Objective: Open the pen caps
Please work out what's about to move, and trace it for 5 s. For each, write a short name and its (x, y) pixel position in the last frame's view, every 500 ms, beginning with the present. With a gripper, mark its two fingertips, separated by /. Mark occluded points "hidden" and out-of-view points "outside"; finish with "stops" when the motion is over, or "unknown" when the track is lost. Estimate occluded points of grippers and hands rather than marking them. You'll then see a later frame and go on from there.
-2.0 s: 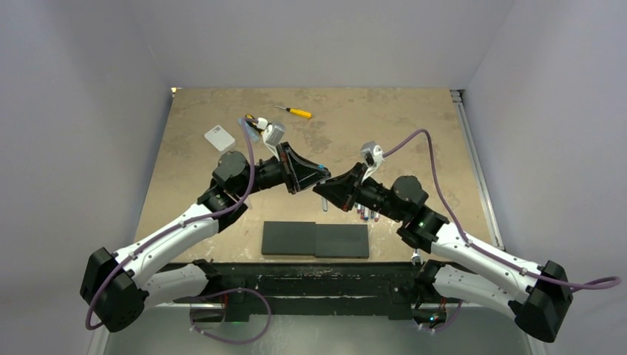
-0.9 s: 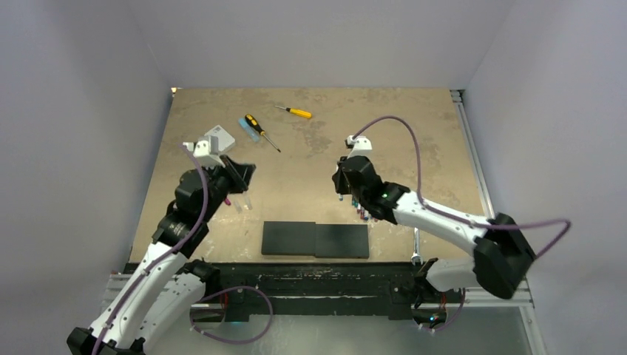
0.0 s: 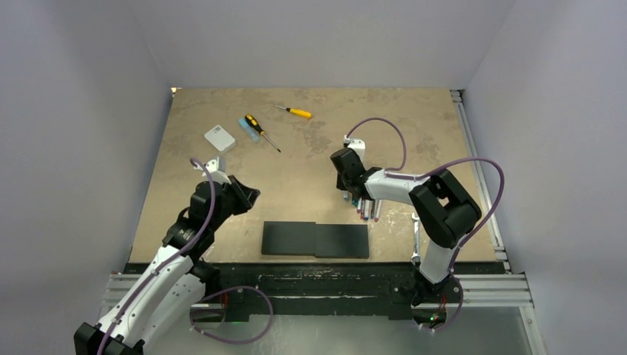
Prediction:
robot's left gripper: (256, 191)/(258, 191) (258, 191)/(259, 191) (254, 194)/(256, 193) (245, 197)/(246, 196) (237, 193)/(239, 192) (234, 180)/(236, 179) (233, 175)/(237, 173) (225, 161)/(237, 155) (234, 122)/(245, 116) (240, 135)/(252, 128) (241, 134)/(252, 128)
robot's right gripper: (343, 180)/(347, 180) (337, 173)/(347, 173) (330, 182)/(332, 182) (338, 182)/(340, 182) (343, 184)/(347, 184) (321, 178)/(336, 175) (325, 186)/(340, 182) (326, 186)/(342, 182) (327, 187)/(343, 183) (326, 192)/(341, 188) (326, 193)/(341, 188)

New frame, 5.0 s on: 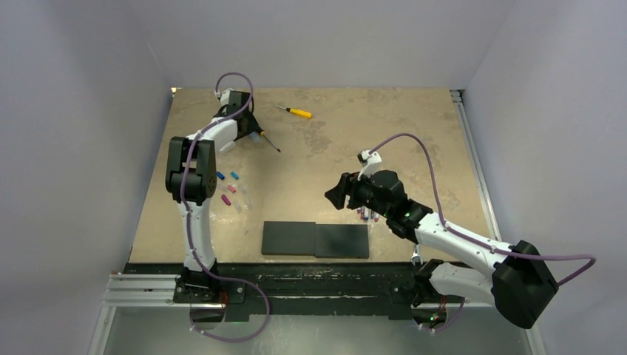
light blue highlighter body: (251, 131) (248, 130) (245, 127) (253, 115) (277, 154) (278, 156) (277, 157) (289, 154) (309, 152) (313, 156) (315, 158)
light blue highlighter cap: hidden hidden hidden (246, 94) (273, 131) (275, 133) (274, 134) (286, 132) (305, 131) (308, 136) (310, 138)
robot's left gripper: (240, 135)/(252, 128) (243, 135)/(248, 132) (241, 123)/(245, 120) (264, 124)/(266, 124) (280, 152)/(278, 155) (281, 155)/(279, 158) (280, 156)/(278, 160) (283, 153)/(278, 164) (286, 115)/(296, 126) (314, 137)/(318, 141) (314, 138)/(316, 140)
robot's right gripper: (326, 193)/(341, 188) (327, 193)/(342, 189) (326, 187)/(342, 182) (309, 183)/(320, 171) (296, 173)/(302, 158) (281, 177)/(283, 163) (274, 176)/(274, 168) (280, 170)/(280, 168) (307, 167)/(310, 164) (309, 168)/(313, 165) (303, 179)/(319, 165)

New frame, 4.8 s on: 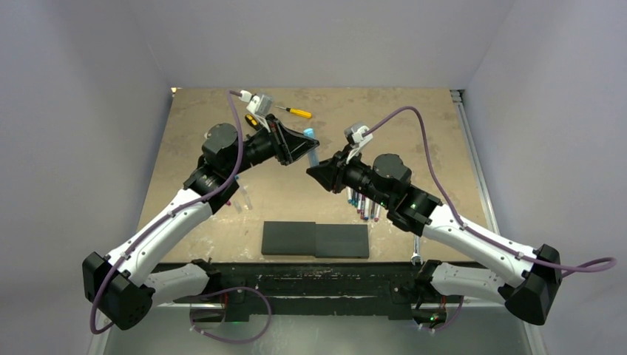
light blue highlighter body: (313, 156) (316, 161) (320, 170) (320, 170) (321, 170) (328, 176) (340, 163) hidden hidden (333, 190) (332, 191)
light blue highlighter cap: (310, 136) (312, 140) (313, 147) (313, 147) (314, 147) (301, 120) (272, 104) (253, 171) (251, 177) stops
robot's left gripper: (316, 139)/(318, 140) (318, 142)/(319, 145) (321, 149)/(321, 152) (321, 149)/(321, 152) (321, 148)/(322, 150) (313, 128)/(313, 129) (279, 101)/(281, 101) (255, 177)/(258, 176) (254, 182)/(258, 182) stops
robot's right gripper: (309, 168)/(313, 165) (312, 172)/(324, 157) (319, 172)/(320, 162) (313, 172)/(313, 166) (311, 171)/(311, 169) (318, 176)/(319, 175) (333, 163)/(335, 162) (333, 187)/(335, 187) (335, 189)/(337, 189) (328, 184)/(340, 183) (315, 189)/(318, 189)

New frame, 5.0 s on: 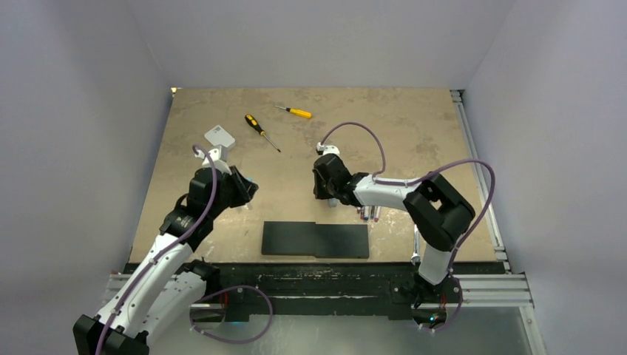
light blue highlighter body: (332, 191) (336, 191) (345, 193) stops
robot's left gripper: (252, 186)/(256, 185) (249, 190)/(253, 189) (249, 191)/(253, 189) (250, 182)/(254, 180) (248, 183)/(251, 182) (246, 185)/(254, 183) (242, 165)/(259, 159) (217, 154)/(241, 146) (196, 173)/(223, 157) (189, 171)/(217, 156) (204, 172)/(233, 168)
robot's right gripper: (315, 190)/(319, 189) (329, 187)/(332, 187) (329, 184)/(339, 183) (319, 181)/(334, 176) (327, 186)/(342, 180) (332, 187)/(347, 181) (335, 184)/(352, 177) (343, 171)/(360, 165) (358, 154)/(376, 163) (356, 148)/(378, 154) (362, 150)/(383, 154)

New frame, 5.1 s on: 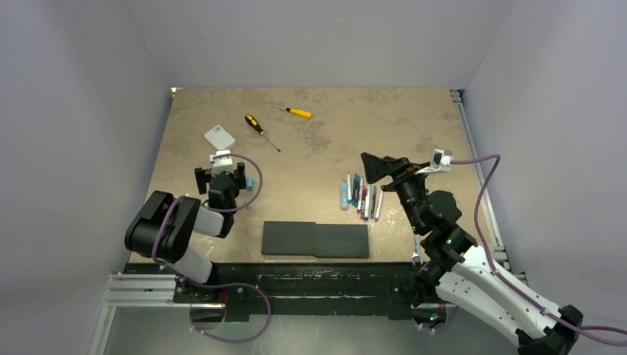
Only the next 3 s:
robot's right gripper: (364, 153)/(385, 156) (345, 155)/(370, 149) (403, 142)/(433, 148) (410, 151)/(438, 158) (411, 149)/(439, 156) stops

